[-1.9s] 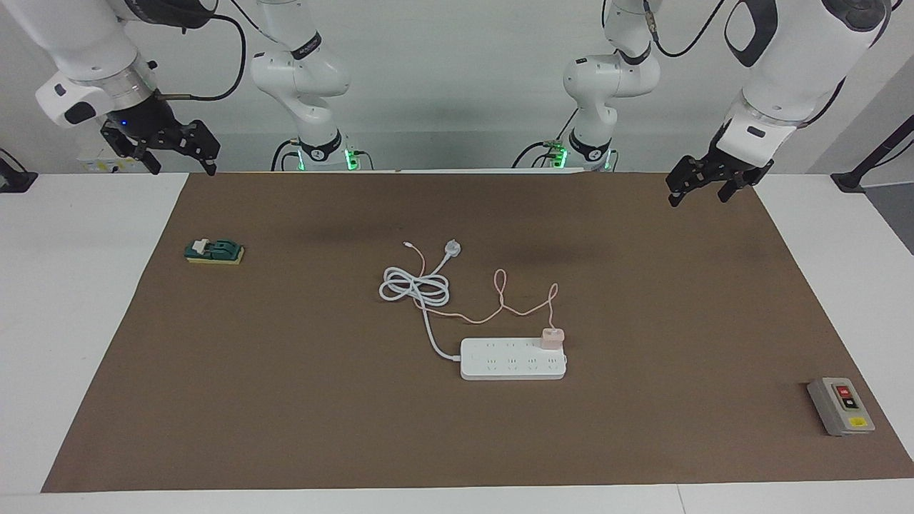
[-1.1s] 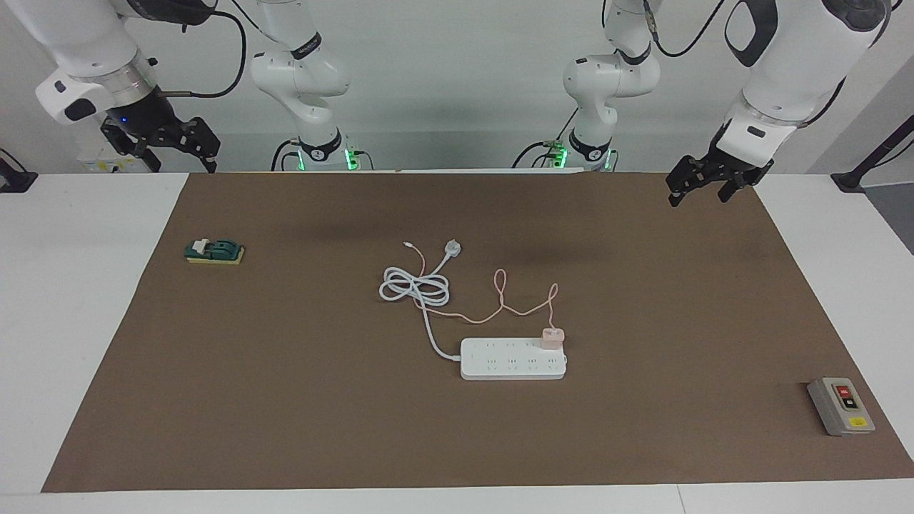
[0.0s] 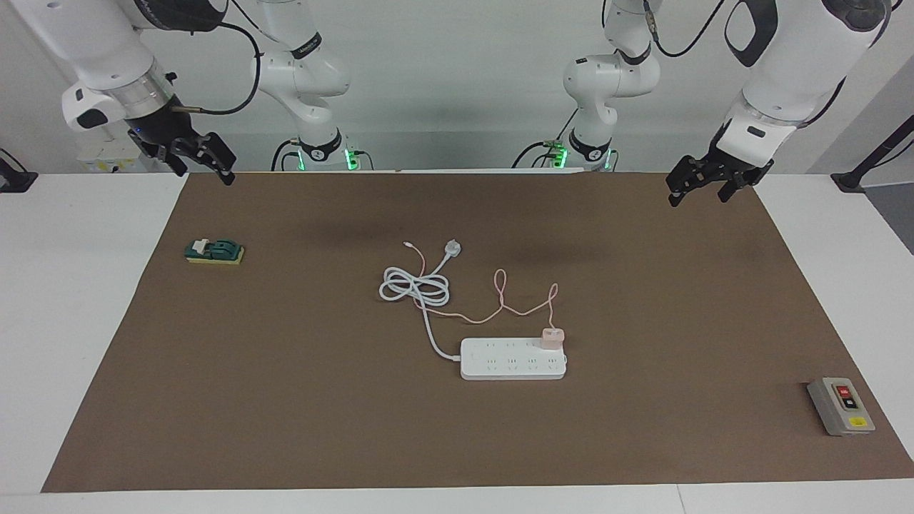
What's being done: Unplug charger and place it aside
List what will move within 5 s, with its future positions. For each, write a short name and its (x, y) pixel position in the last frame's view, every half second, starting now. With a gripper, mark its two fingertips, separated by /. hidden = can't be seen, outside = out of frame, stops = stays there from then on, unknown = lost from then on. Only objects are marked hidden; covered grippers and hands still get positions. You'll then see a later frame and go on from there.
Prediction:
robot's left gripper: (676, 202)/(721, 197) (676, 202)/(721, 197) (652, 200)/(699, 198) (594, 221)/(621, 199) (563, 281)/(564, 244) (552, 327)/(545, 287) (567, 343)/(557, 302) (579, 356)/(567, 316) (579, 365)/(568, 325) (569, 363)/(561, 324) (556, 354)/(550, 319)
robot's right gripper: (217, 185)/(254, 197) (310, 220)/(330, 246) (382, 251)/(386, 288) (435, 288)/(436, 328) (456, 306)/(458, 346) (470, 321)/(474, 361) (479, 331)/(483, 370) (481, 334)/(484, 373) (482, 337)/(485, 375) stops

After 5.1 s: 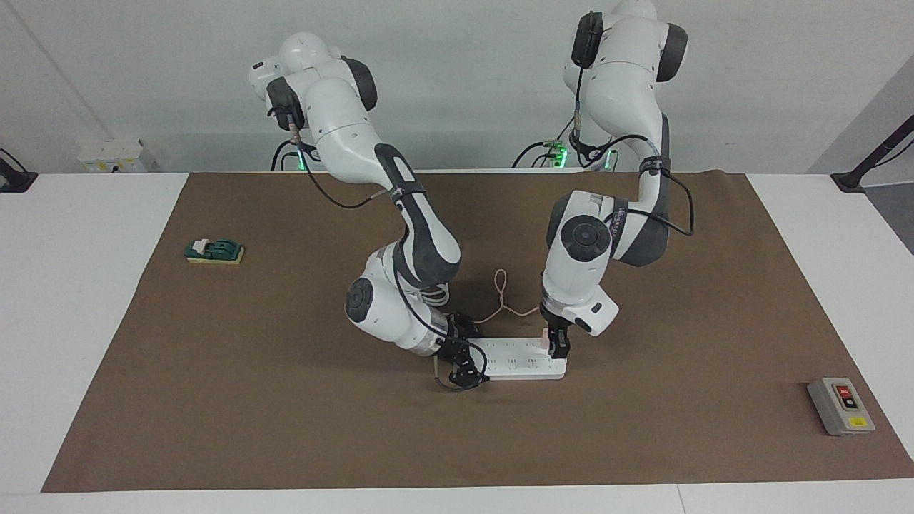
pink charger with cable: (553, 338) (553, 338) (553, 338) (553, 338) (553, 335) (556, 315) (569, 306) (618, 294) (657, 275) (660, 263) (659, 260)
robot's left gripper: (555, 352)/(550, 318) (553, 344)/(551, 327) (553, 344)/(551, 331) (553, 344)/(551, 331) (553, 344)/(551, 331) (557, 318)/(557, 304) (555, 312)/(560, 300) (608, 293)/(620, 287) (676, 264)/(689, 265) (656, 258)/(667, 260) (665, 250)/(691, 252)
robot's right gripper: (482, 342)/(485, 378) (482, 342)/(485, 378) (482, 342)/(485, 378) (482, 342)/(485, 378) (482, 342)/(485, 378) (482, 342)/(485, 378) (482, 342)/(485, 378) (481, 338)/(484, 378) (426, 323)/(422, 368) (377, 292)/(377, 335) (320, 263)/(341, 295)

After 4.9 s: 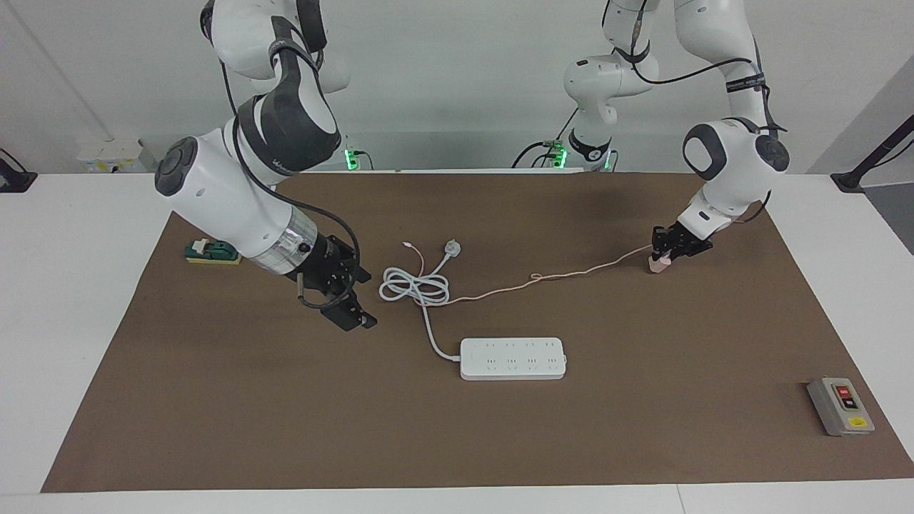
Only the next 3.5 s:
robot's left gripper: (659, 253)/(680, 255) (691, 239)/(726, 242) (674, 237)/(712, 236) (673, 198)/(713, 191) (670, 200)/(710, 192) (656, 204)/(698, 200) stops
robot's right gripper: (333, 267)/(350, 301) (243, 255)/(285, 269) (184, 214)/(238, 215) (172, 185)/(226, 184) (177, 179)/(229, 177) stops

